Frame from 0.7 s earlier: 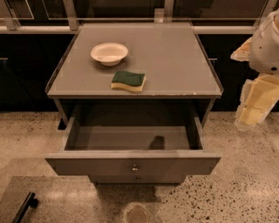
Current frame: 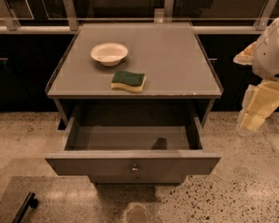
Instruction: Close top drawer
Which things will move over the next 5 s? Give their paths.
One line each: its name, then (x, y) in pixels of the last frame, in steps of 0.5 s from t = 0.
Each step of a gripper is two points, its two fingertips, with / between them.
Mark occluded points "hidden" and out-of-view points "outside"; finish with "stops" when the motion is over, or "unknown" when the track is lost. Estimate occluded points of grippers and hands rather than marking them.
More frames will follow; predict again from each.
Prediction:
grey top drawer: (133, 139) (133, 139) (133, 139) (133, 139) (133, 139) (133, 139) (133, 139) (133, 139) (134, 135) (134, 131) (134, 129)
robot gripper with yellow fingers: (234, 61)/(242, 132) (223, 102)/(226, 166) (213, 144)/(209, 200) (202, 176)/(196, 221) (195, 189)/(192, 213) (192, 193)/(192, 202) (189, 186)/(189, 191) (187, 176)/(188, 181) (187, 169)/(187, 173) (185, 164)/(186, 167) (183, 160)/(184, 164)

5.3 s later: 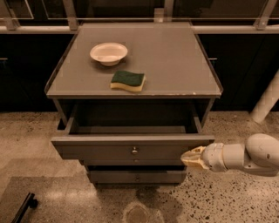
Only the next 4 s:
grey top drawer: (133, 128) (134, 125) (134, 122) (134, 118) (134, 115) stops
robot gripper with yellow fingers: (181, 157)/(182, 160) (179, 149)/(180, 153) (177, 143)/(177, 147) (175, 138)/(175, 141) (169, 130)/(169, 133) (169, 129)/(169, 132) (167, 128)/(167, 132) (180, 135)/(181, 138) (189, 141)/(189, 145)

